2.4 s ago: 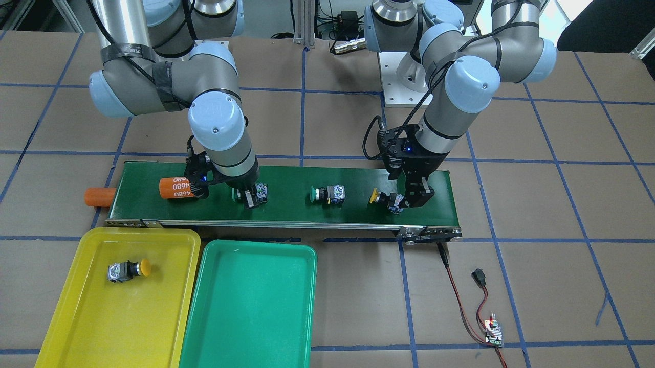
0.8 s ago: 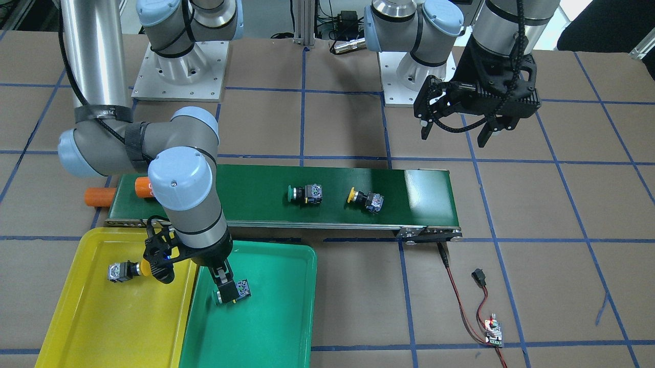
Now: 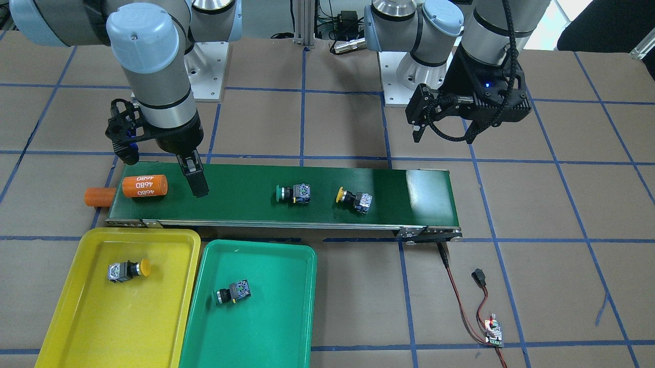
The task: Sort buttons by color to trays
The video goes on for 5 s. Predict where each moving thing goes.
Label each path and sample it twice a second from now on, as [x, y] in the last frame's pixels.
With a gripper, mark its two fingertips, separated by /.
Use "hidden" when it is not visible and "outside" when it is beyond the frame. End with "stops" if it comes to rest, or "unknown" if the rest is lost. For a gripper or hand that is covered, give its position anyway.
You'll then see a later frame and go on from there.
green push button: [294, 193] [286, 193] [279, 193] [272, 192] [264, 192] [258, 192] [251, 192] [245, 191] [216, 203] [164, 230] [151, 257]
yellow push button: [354, 199] [347, 199] [339, 199] [332, 199] [325, 199] [318, 198] [312, 198] [305, 198] [298, 198] [291, 197] [283, 197]
orange cylinder with white digits: [144, 186] [137, 185] [129, 185] [121, 184] [109, 189] [89, 203] [68, 214] [54, 221] stops
plain orange cylinder: [103, 197] [103, 197] [103, 197] [103, 197] [105, 194] [108, 185] [116, 164] [121, 152] stops
robot's left gripper: [465, 141]/[417, 139] [465, 142]/[418, 140] [468, 139]/[421, 138] [467, 134]/[420, 133] [472, 132]/[424, 131] stops
robot's right gripper: [203, 194]/[191, 161] [209, 183]/[203, 148] [234, 190]/[230, 155] [251, 196]/[247, 162] [255, 198]/[250, 163] [255, 202]/[251, 168] [252, 204]/[247, 170] [248, 197]/[245, 179] [239, 199]/[235, 185] [175, 233]/[170, 218] [158, 273]/[151, 259]

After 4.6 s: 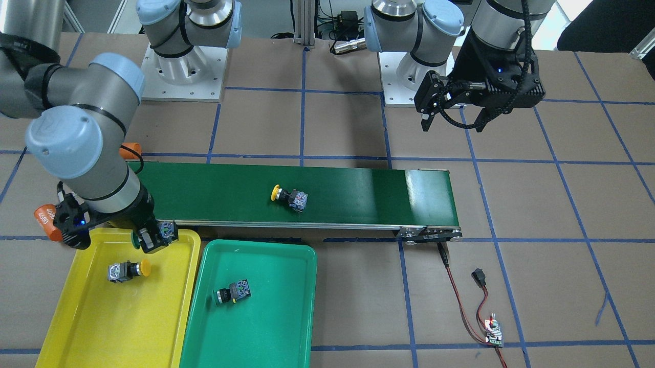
green push button: [156, 234] [150, 261] [170, 272] [206, 271] [239, 271] stops
yellow push button: [290, 197] [282, 197] [275, 197] [267, 197] [259, 196] [251, 196] [243, 196] [235, 197] [228, 197] [221, 194] [206, 199]
robot's right gripper: [167, 242]/[161, 227] [157, 277]/[150, 263] [162, 276]/[155, 263] [214, 273]/[203, 261] [242, 273]/[228, 255] [237, 257]/[219, 225] [226, 221]/[223, 183] [227, 207]/[227, 170] [229, 204]/[228, 168] [230, 200]/[227, 167] [229, 194]/[225, 179]

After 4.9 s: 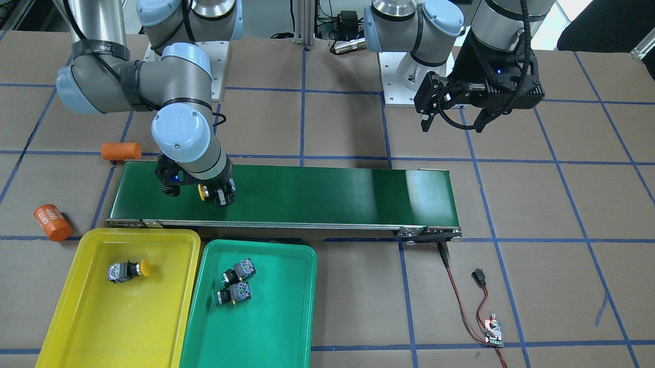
yellow push button: [216, 191] [182, 218] [148, 245] [143, 266] [147, 284] [148, 292] stops
robot's right gripper: [230, 193]/[227, 177] [222, 201]/[218, 185] [169, 235]/[161, 220] [150, 279]/[141, 264] [143, 267]/[121, 235] [144, 158]/[101, 138] [154, 116]/[102, 108] [160, 114]/[109, 109] [170, 108]/[119, 104] stops

